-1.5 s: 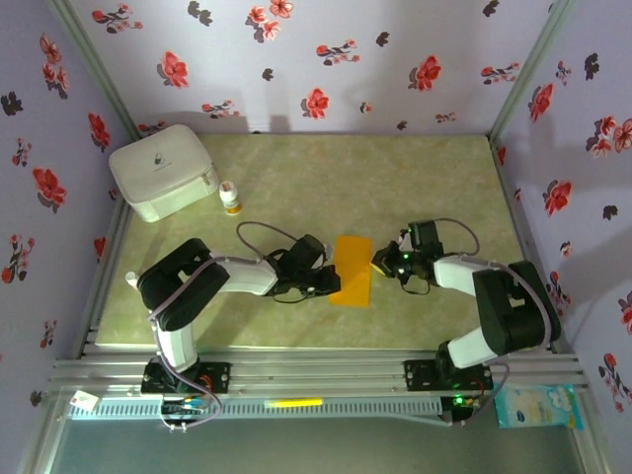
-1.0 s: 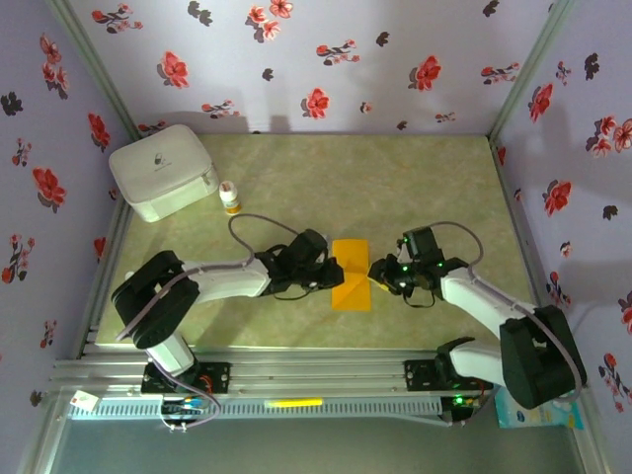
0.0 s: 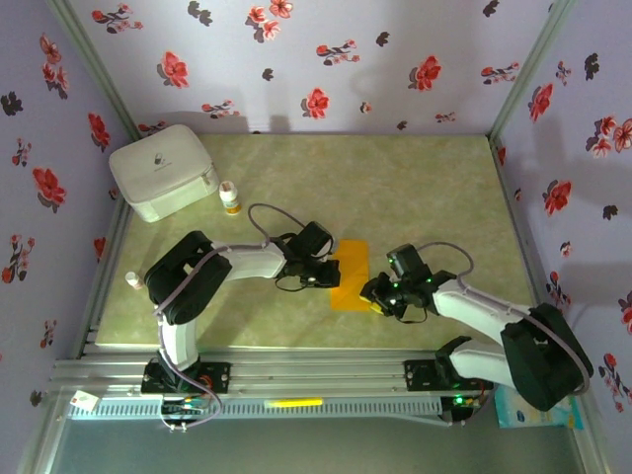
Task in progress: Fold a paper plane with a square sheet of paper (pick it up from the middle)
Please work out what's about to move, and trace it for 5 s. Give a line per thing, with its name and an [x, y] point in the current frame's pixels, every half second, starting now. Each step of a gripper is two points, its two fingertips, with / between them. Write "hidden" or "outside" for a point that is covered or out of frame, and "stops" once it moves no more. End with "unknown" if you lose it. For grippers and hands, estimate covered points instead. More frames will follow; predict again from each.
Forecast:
orange folded paper: [350, 275] [349, 273] [348, 271] [348, 271] [348, 271] hidden hidden hidden hidden hidden [325, 273]
robot's left gripper: [337, 283]/[337, 283] [338, 283]/[338, 283] [338, 283]/[338, 283] [338, 283]/[338, 283] [338, 282]/[338, 282] [338, 279]/[339, 279] [314, 258]/[318, 257] [277, 247]/[282, 245] [252, 250]/[257, 247] [249, 253]/[255, 251] [259, 260]/[267, 257]
robot's right gripper: [363, 297]/[370, 304] [360, 297]/[367, 304] [350, 278]/[359, 286] [352, 268]/[359, 275] [355, 269]/[360, 274] [358, 269]/[358, 270] [375, 248]/[375, 248] [383, 237]/[383, 237] [340, 254]/[340, 254] [318, 274]/[322, 272] [319, 264]/[330, 264]

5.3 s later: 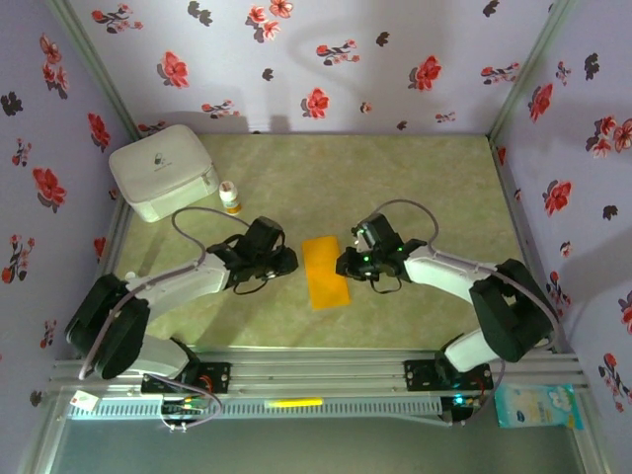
robot's left gripper: [286, 263]/[294, 261] [299, 270]/[307, 267] [305, 273]/[312, 269] [305, 275]/[313, 272] [306, 276]/[312, 273] [308, 275]/[311, 273] [310, 273]/[311, 272] [310, 271]/[310, 271] stops
robot's right gripper: [338, 269]/[340, 270] [338, 271]/[338, 271] [339, 273]/[339, 273] [339, 272]/[339, 272] [340, 272]/[340, 273] [340, 272]/[340, 273] [340, 272]/[340, 273] [340, 265]/[346, 269] [321, 293]/[335, 284] [311, 307]/[323, 290] [316, 299]/[322, 289]

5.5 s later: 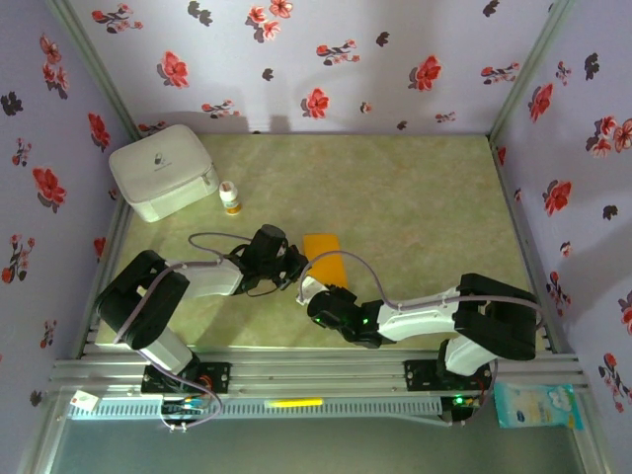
robot's left gripper: [311, 268]/[311, 268] [308, 269]/[310, 267] [292, 258]/[297, 254] [312, 238]/[315, 236] [315, 253]/[318, 252] [314, 260]/[316, 260] stops
robot's right gripper: [319, 294]/[322, 290] [322, 290]/[322, 290] [318, 291]/[318, 291] [315, 294]/[315, 294] [316, 295]/[316, 295] [321, 292]/[322, 292] [325, 284]/[325, 284] stops

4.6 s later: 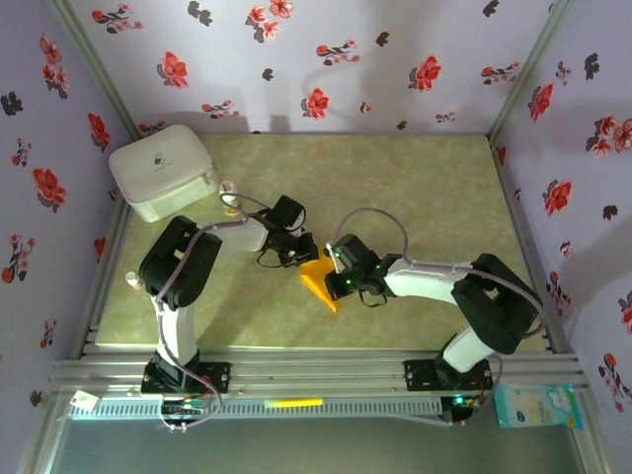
robot's left gripper: [315, 261]/[317, 260] [315, 261]/[317, 260] [315, 261]/[317, 260] [315, 261]/[317, 260] [315, 260]/[318, 259] [309, 247]/[310, 247] [320, 274]/[320, 274] [321, 277]/[321, 277] [317, 284]/[317, 284] stops
robot's right gripper: [330, 284]/[330, 284] [329, 284]/[329, 284] [330, 283]/[330, 283] [330, 284]/[330, 284] [330, 284]/[330, 284] [330, 284]/[330, 284] [330, 283]/[330, 283] [330, 283]/[330, 283] [330, 283]/[330, 283] [329, 279]/[341, 276] [323, 293]/[323, 293]

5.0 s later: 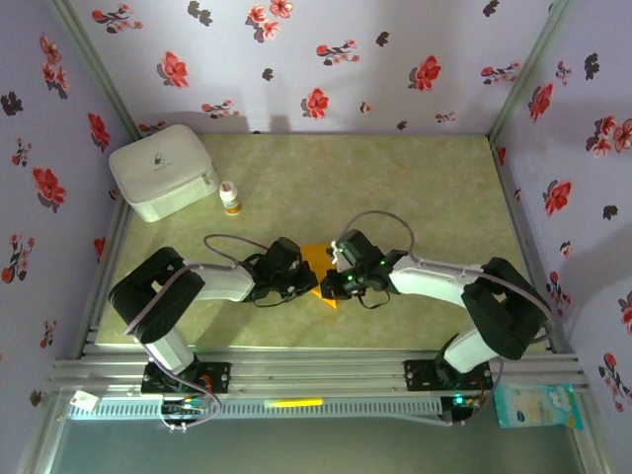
robot's left gripper: [317, 284]/[317, 284] [317, 284]/[317, 284] [317, 284]/[317, 284] [317, 284]/[317, 284] [317, 284]/[317, 284] [317, 283]/[317, 283] [317, 283]/[317, 283] [317, 279]/[317, 279] [318, 287]/[318, 287] [310, 280]/[310, 280] [298, 275]/[298, 275]
robot's right gripper: [323, 293]/[323, 293] [320, 298]/[320, 298] [322, 302]/[322, 302] [325, 305]/[327, 306] [335, 313]/[336, 313] [321, 295]/[321, 295] stops

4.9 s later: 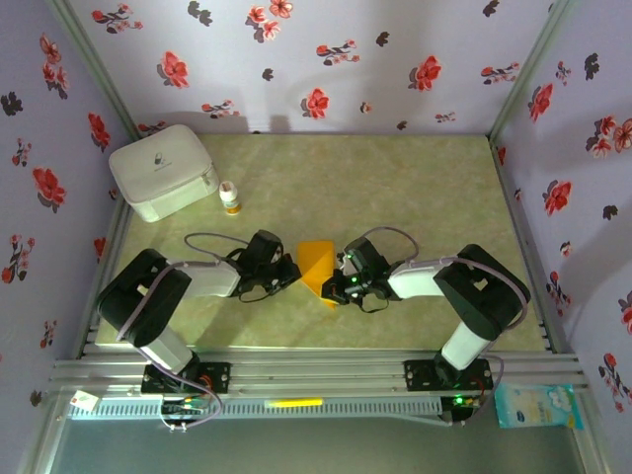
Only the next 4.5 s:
robot's right gripper: [323, 296]/[323, 296] [323, 296]/[323, 297] [324, 297]/[324, 297] [325, 297]/[325, 297] [314, 291]/[314, 291] [326, 299]/[327, 300] [337, 308]/[338, 309] [347, 310]/[349, 311] [352, 295]/[359, 298] [351, 289]/[360, 292]

